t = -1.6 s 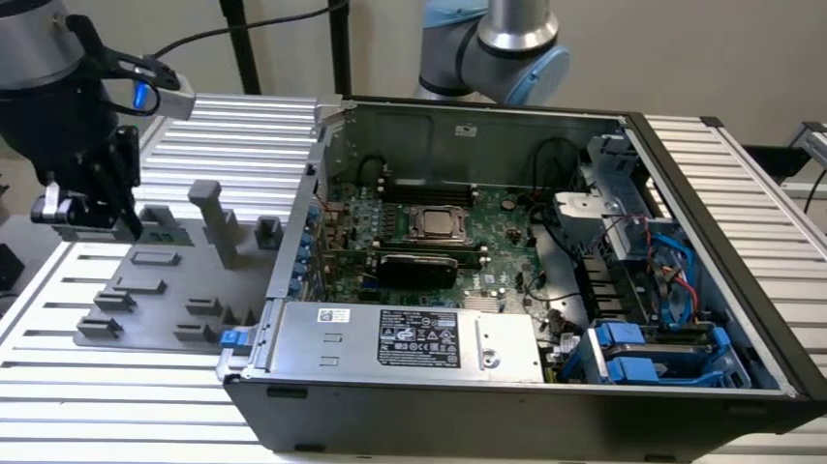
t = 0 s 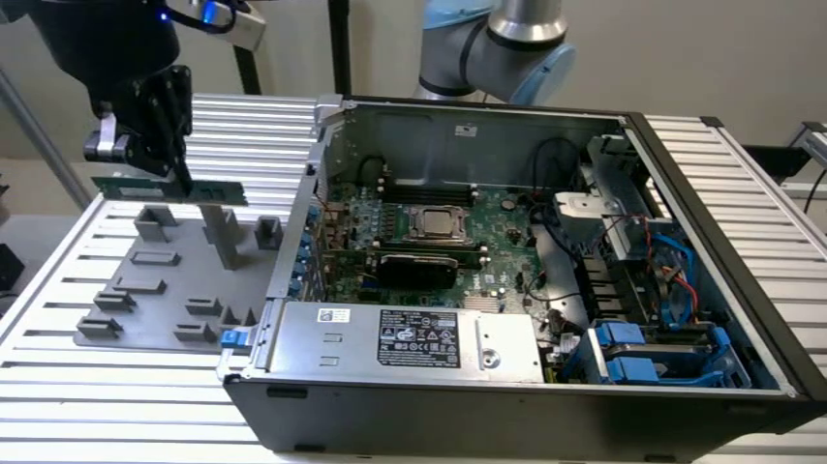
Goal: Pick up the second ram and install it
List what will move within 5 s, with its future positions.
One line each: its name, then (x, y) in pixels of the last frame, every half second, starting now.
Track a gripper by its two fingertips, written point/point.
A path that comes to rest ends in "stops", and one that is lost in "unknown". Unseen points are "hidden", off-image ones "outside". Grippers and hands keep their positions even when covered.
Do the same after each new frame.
green RAM stick: (171, 191) (194, 185) (217, 180) (240, 175) (264, 172) (290, 170) (315, 169) (340, 168) (354, 162) (369, 157) (383, 152)
gripper: (185, 188)/(184, 190) (208, 181)/(207, 184) (232, 175)/(231, 178) (257, 172)/(256, 175) (283, 172)/(282, 174) (309, 172)/(309, 174) (334, 170)/(334, 172) (355, 166)/(355, 168) (372, 161)/(371, 163) (384, 156)/(384, 158) (396, 151)/(396, 153)

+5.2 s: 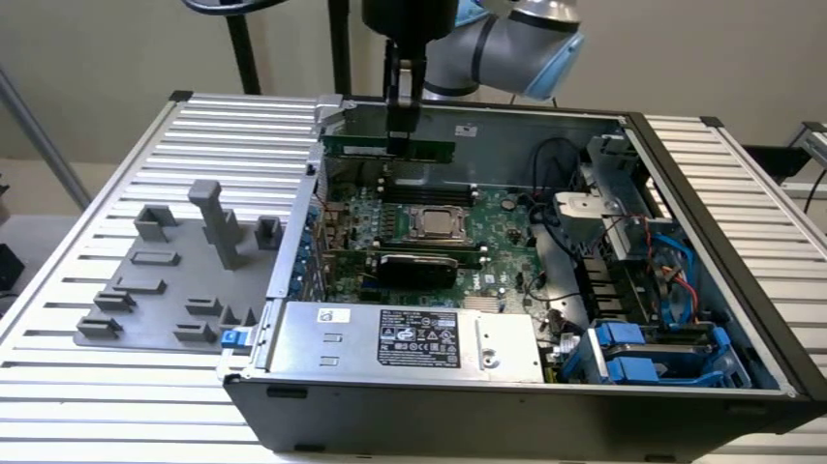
green RAM stick: (389, 150) (403, 148) (420, 153) (433, 157) (445, 160) (445, 160) (446, 160) (447, 161) (447, 162) (444, 166) (442, 169)
gripper: (400, 149)/(400, 151) (414, 150)/(414, 152) (430, 154)/(430, 156) (446, 160)/(446, 162) (454, 162)/(454, 164) (454, 163)/(455, 165) (454, 163)/(455, 165) (454, 163)/(455, 165) (454, 163)/(455, 165) (453, 165)/(454, 167) (450, 171)/(451, 173)

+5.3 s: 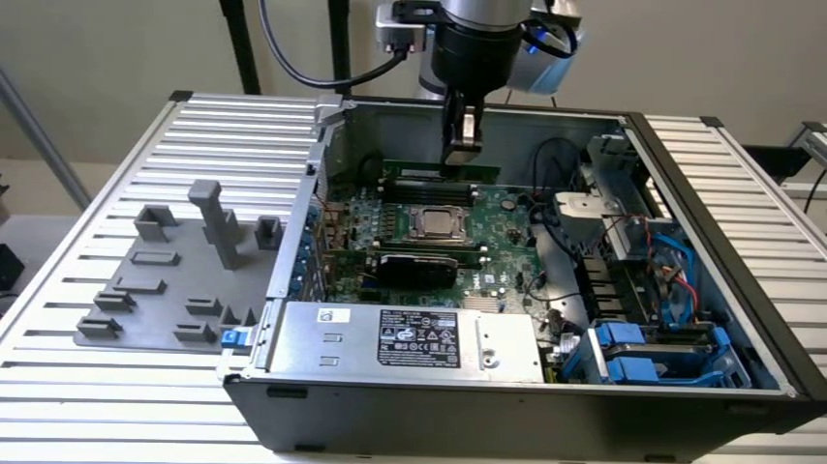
green RAM stick: (441, 171) (438, 177) (437, 183) (437, 189) (436, 194) (435, 200) (435, 205) (434, 211) (434, 218) (433, 222) (433, 228)
gripper: (449, 175)/(449, 177) (446, 181)/(446, 183) (445, 187)/(445, 189) (444, 192)/(444, 194) (443, 198)/(443, 200) (442, 204)/(442, 206) (442, 209)/(442, 211) (442, 215)/(442, 217) (441, 220)/(441, 222) (440, 226)/(440, 228) (439, 231)/(440, 233)

